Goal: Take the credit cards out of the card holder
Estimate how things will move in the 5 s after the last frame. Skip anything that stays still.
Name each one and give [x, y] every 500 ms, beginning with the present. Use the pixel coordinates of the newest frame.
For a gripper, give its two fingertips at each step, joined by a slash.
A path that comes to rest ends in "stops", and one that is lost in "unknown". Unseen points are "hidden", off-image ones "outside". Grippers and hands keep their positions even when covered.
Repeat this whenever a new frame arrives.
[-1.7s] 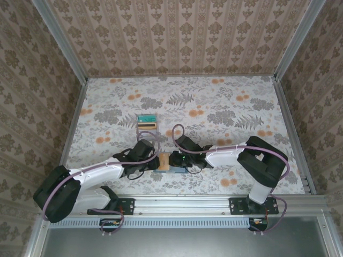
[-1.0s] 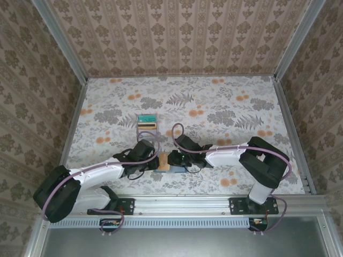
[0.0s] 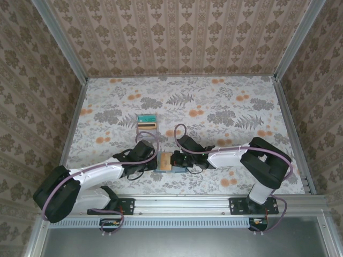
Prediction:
orange credit card: [166, 162] [174, 160] [178, 153] [165, 136] [152, 125] [146, 122] [147, 125] stops
robot's left gripper: [154, 163]/[155, 163] [154, 163]/[154, 163] [150, 161]/[152, 160] [124, 156]/[142, 152] [113, 160]/[132, 155] [108, 164]/[128, 158] [108, 164]/[127, 158] [108, 164]/[127, 158] [108, 164]/[128, 158] [123, 159]/[137, 156] [152, 161]/[160, 161]
robot's right gripper: [171, 161]/[172, 161] [180, 160]/[180, 160] [183, 153]/[183, 153] [168, 134]/[168, 134] [154, 123]/[154, 122] [149, 121]/[149, 121] [149, 124]/[149, 123] [149, 127]/[149, 122] [149, 126]/[150, 120] [158, 121]/[163, 115] [182, 147]/[188, 144]

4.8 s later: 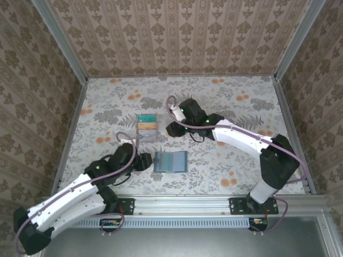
robot's left gripper: [140, 159]/[149, 157] [157, 163]/[164, 163] [157, 161]/[164, 160] [161, 163]/[167, 164] [158, 162]/[164, 162] [154, 163]/[161, 163] [153, 166]/[160, 165] [156, 166]/[163, 166] [156, 166]/[168, 166] [157, 164]/[171, 164] [156, 163]/[172, 163]
robot's right gripper: [168, 129]/[173, 126] [188, 157]/[194, 155] [185, 163]/[189, 162] [185, 163]/[187, 162] stops

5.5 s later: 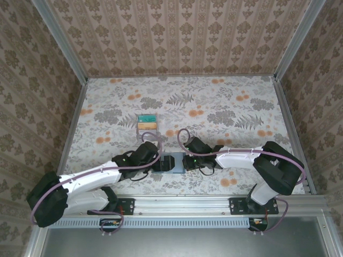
robot's left gripper: [156, 162]/[172, 162] [155, 163]/[171, 162] [155, 166]/[172, 166] [164, 163]/[180, 164] [174, 162]/[190, 164] [160, 160]/[166, 160] [154, 164]/[154, 164] [155, 165]/[155, 165] stops
robot's right gripper: [185, 164]/[186, 164] [185, 164]/[186, 164] [185, 164]/[186, 164] [185, 164]/[186, 164] [194, 162]/[197, 162] [189, 159]/[192, 159] [174, 160]/[176, 159] [167, 163]/[169, 163] [167, 164]/[169, 164] [166, 165]/[168, 165] [170, 163]/[170, 163]

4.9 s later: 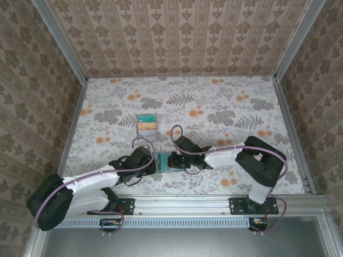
teal credit card: [164, 162] [166, 161] [164, 161] [163, 161] [165, 160] [172, 157] [178, 155] [169, 148] [152, 130] [143, 117] [144, 117]
robot's left gripper: [153, 166]/[153, 166] [153, 166]/[153, 166] [153, 166]/[153, 166] [153, 166]/[153, 166] [153, 166]/[153, 166] [152, 167]/[152, 167] [150, 166]/[152, 165] [138, 159]/[155, 156] [118, 161]/[136, 156] [111, 166]/[129, 160] [110, 167]/[128, 160]
robot's right gripper: [168, 163]/[169, 163] [170, 163]/[172, 163] [167, 162]/[170, 163] [166, 162]/[168, 162] [170, 161]/[170, 161] [182, 157]/[182, 157] [183, 155]/[183, 155] [172, 147]/[172, 147] [157, 130]/[157, 130] [146, 118]/[146, 117] [148, 115]/[148, 115]

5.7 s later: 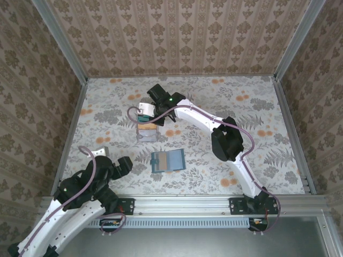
robot's left gripper: [110, 167]/[128, 160] [110, 167]/[128, 160] [110, 167]/[128, 160] [120, 164]/[136, 159] [144, 164]/[152, 163] [153, 164]/[157, 163] [155, 164]/[157, 164] [153, 166]/[155, 165] [151, 167]/[155, 167] [154, 166]/[159, 165] [154, 166]/[165, 165]
robot's right gripper: [151, 119]/[152, 119] [151, 119]/[152, 116] [150, 118]/[151, 112] [156, 117]/[161, 113] [181, 148]/[186, 146] [182, 159]/[187, 158] [183, 162]/[186, 162] stops

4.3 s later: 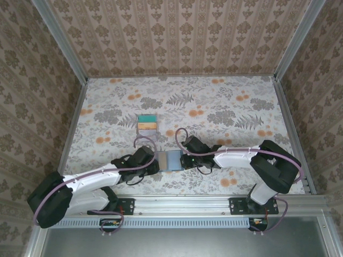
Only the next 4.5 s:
robot's left gripper: [153, 167]/[157, 166] [153, 166]/[163, 165] [155, 166]/[166, 165] [155, 165]/[169, 164] [155, 166]/[170, 165] [155, 164]/[171, 164] [150, 162]/[167, 161] [153, 164]/[169, 163] [160, 162]/[175, 162] [170, 161]/[186, 162]
robot's right gripper: [182, 162]/[184, 162] [182, 163]/[184, 162] [182, 163]/[184, 162] [182, 163]/[184, 162] [182, 163]/[184, 162] [182, 163]/[184, 162] [182, 160]/[186, 159] [182, 160]/[186, 159] [183, 160]/[188, 159] [187, 158]/[192, 157]

